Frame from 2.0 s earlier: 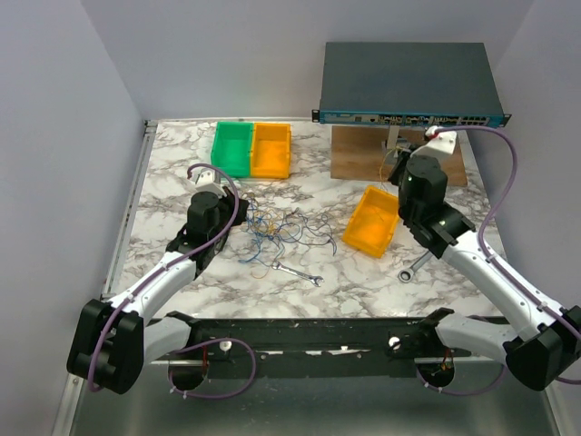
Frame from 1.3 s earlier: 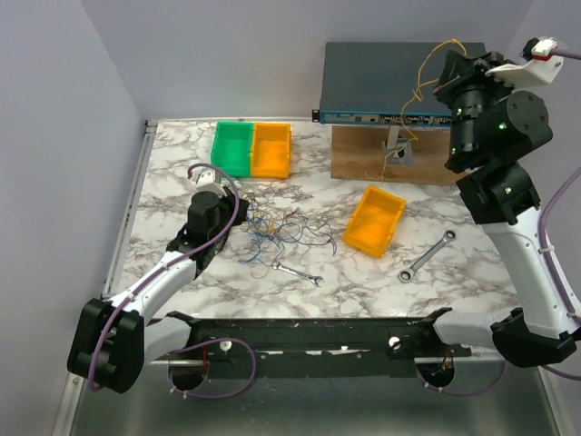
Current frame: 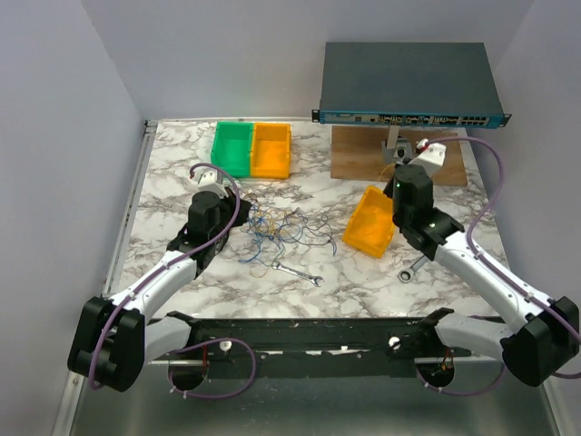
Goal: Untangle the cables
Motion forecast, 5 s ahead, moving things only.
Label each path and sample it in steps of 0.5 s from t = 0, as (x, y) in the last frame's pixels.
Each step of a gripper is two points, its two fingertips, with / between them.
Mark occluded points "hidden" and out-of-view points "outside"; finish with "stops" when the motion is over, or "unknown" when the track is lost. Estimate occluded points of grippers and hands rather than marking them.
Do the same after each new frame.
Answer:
yellow cable: (381, 193) (376, 210) (372, 223) (371, 224) hidden (371, 224) (371, 224) (369, 230) (366, 235) stops
robot's left gripper: (249, 203)/(250, 203) (250, 203)/(251, 202) (262, 205)/(262, 205) stops
robot's right gripper: (398, 172)/(399, 172) (392, 200)/(392, 200) (373, 204)/(393, 210) (365, 207)/(386, 211) (342, 247)/(351, 245) (363, 229)/(363, 229) (374, 218)/(374, 218) (366, 197)/(384, 201) (363, 202)/(383, 205) (350, 228)/(365, 227) (351, 238)/(360, 238)

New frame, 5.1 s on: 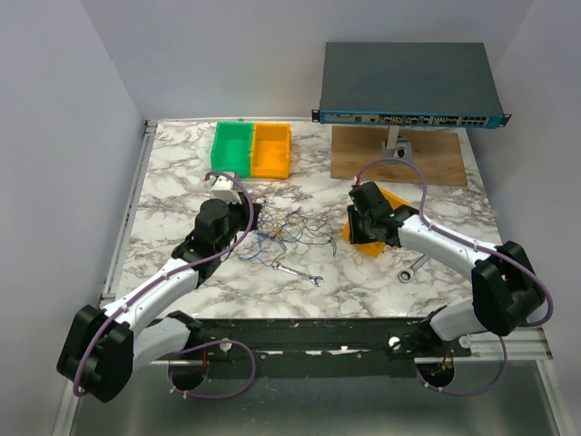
yellow cable: (365, 237) (367, 234) (370, 225) (371, 224) (372, 223) (375, 224) (377, 224) (379, 224) stops
robot's right gripper: (352, 238)/(359, 237) (354, 239)/(355, 239) (365, 218)/(366, 218) (375, 210)/(375, 210) (378, 217)/(381, 218) (375, 206)/(387, 208) (374, 204)/(392, 208) (391, 201)/(408, 211) (386, 194)/(408, 207) (374, 200)/(391, 207) (303, 230)/(320, 223)

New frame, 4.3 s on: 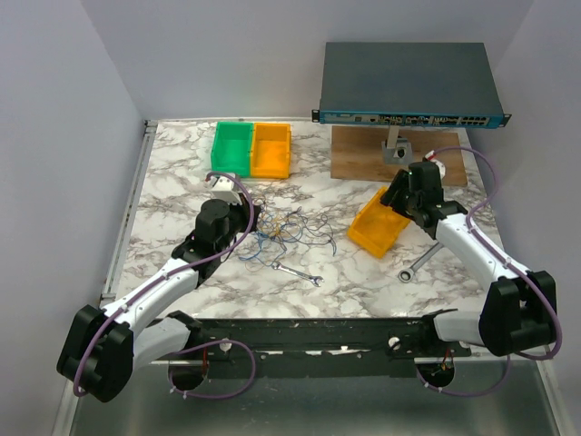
dark purple cable: (304, 227) (304, 227) (304, 227) (306, 212) (312, 176) (319, 158) (321, 148) (312, 154) (309, 151) (304, 156) (299, 161)
tangle of thin cables: (285, 232) (285, 232) (284, 232) (281, 225) (279, 217) (279, 226) (279, 234) (284, 236) (284, 237) stops
robot's left gripper: (259, 207)/(259, 207) (259, 207)/(259, 207) (258, 207)/(258, 207) (242, 206)/(242, 206) (237, 207)/(237, 207) (232, 212)/(232, 212) (233, 212)/(247, 209) (259, 201)/(282, 210) (296, 203)/(297, 203) (294, 194)/(294, 194) (299, 151)/(299, 151)
robot's right gripper: (383, 198)/(400, 207) (327, 214)/(344, 212) (308, 237)/(326, 229) (325, 209)/(325, 209) (336, 120)/(336, 120) (347, 61)/(348, 61) (341, 77)/(341, 77) (313, 104)/(314, 104) (311, 108)/(312, 108) (331, 171)/(331, 170) (325, 193)/(325, 193)

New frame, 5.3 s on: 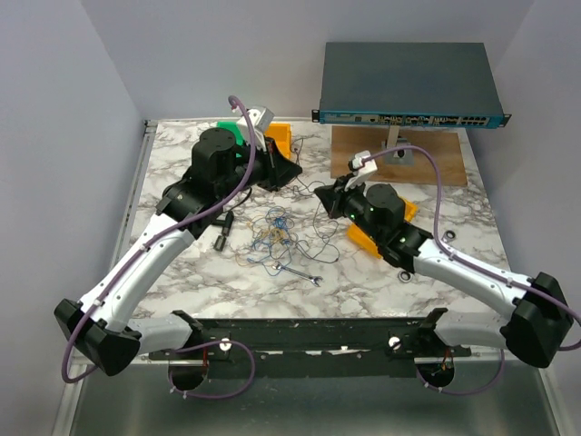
dark purple cable: (304, 176) (275, 165) (266, 136) (266, 133) (268, 132) (274, 133) (280, 132) (269, 147) (271, 159) (269, 170) (269, 178)
yellow bin of joined pair: (271, 150) (271, 150) (271, 150) (271, 150) (271, 150) (271, 150) (271, 150) (271, 150) (271, 152) (271, 163) (271, 172)
robot's left gripper: (300, 167)/(300, 167) (271, 147)/(271, 147) (269, 112)/(270, 112) (274, 112)/(274, 112) (276, 114)/(276, 114) (285, 120)/(285, 120) (290, 109)/(290, 109) (263, 129)/(263, 129) (272, 153)/(273, 153) (265, 190)/(265, 190) (262, 178)/(277, 177)
robot's right gripper: (317, 189)/(317, 189) (274, 154)/(274, 154) (259, 131)/(259, 131) (264, 130)/(274, 128) (267, 149)/(283, 145) (283, 178)/(299, 171) (323, 210)/(338, 202) (331, 227)/(346, 219) stops

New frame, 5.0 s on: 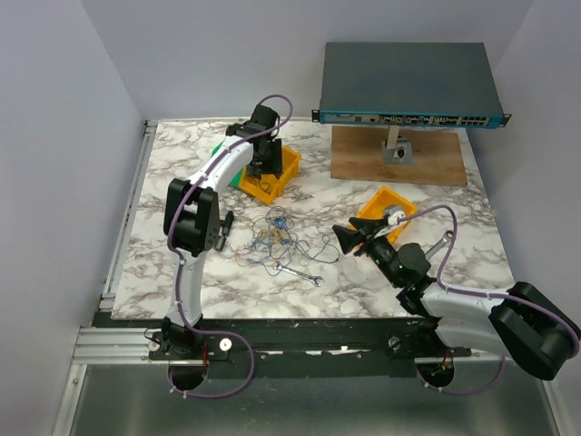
blue cable: (275, 238) (275, 238) (275, 238) (275, 238) (275, 238) (275, 238) (275, 238) (278, 238) (281, 241) (267, 250) (257, 240)
tangle of thin cables: (281, 239) (281, 239) (281, 239) (281, 239) (281, 239) (281, 239) (281, 239) (286, 238) (290, 245) (269, 260) (271, 259)
green bin: (238, 156) (241, 158) (241, 158) (237, 166) (232, 176) stops
robot's left gripper: (262, 178)/(278, 177) (250, 162)/(273, 163) (243, 159)/(264, 161) (246, 175)/(249, 174) (239, 181)/(260, 171) (255, 218)/(277, 214) (256, 240)/(259, 240) (252, 226)/(252, 226) (251, 215)/(251, 215) (256, 229)/(256, 229) (264, 210)/(264, 210)
robot's right gripper: (334, 225)/(349, 218) (333, 226)/(349, 219) (333, 226)/(349, 219) (333, 227)/(348, 220) (326, 230)/(342, 221) (297, 241)/(305, 232) (287, 247)/(289, 245) (319, 227)/(320, 227) (322, 230)/(338, 224) (291, 261)/(302, 241) (254, 272)/(267, 252)

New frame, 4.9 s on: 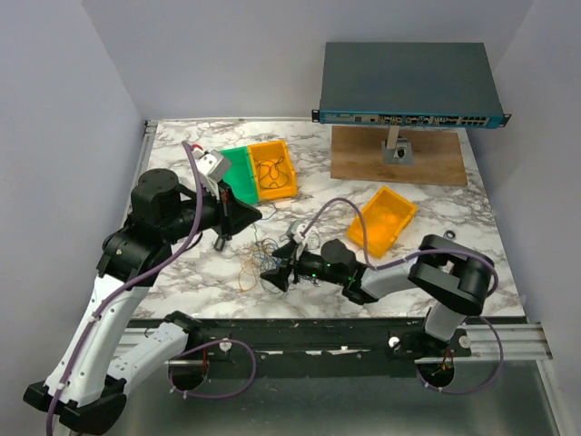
blue cable: (265, 245) (202, 203) (144, 200) (188, 206) (200, 179) (214, 154) (226, 129) (229, 171) (232, 180) stops
tangle of thin cables: (269, 261) (286, 246) (314, 235) stops
robot's left gripper: (262, 214)/(262, 214) (199, 144)/(199, 145) (82, 166)/(83, 166) (193, 172)/(194, 172) (176, 116)/(177, 116) (210, 85)/(210, 85) (211, 76)/(211, 76) (223, 121)/(224, 121) (230, 150)/(230, 150) (229, 168)/(245, 168) (249, 180)/(275, 180)
robot's right gripper: (260, 274)/(271, 254) (277, 249)/(283, 245) (310, 234)/(317, 233) (304, 235)/(317, 232) (299, 234)/(319, 229) (300, 235)/(320, 229) (300, 234)/(320, 229) (300, 234)/(320, 228) (301, 234)/(321, 229) (301, 234)/(321, 229) (309, 229)/(329, 226)

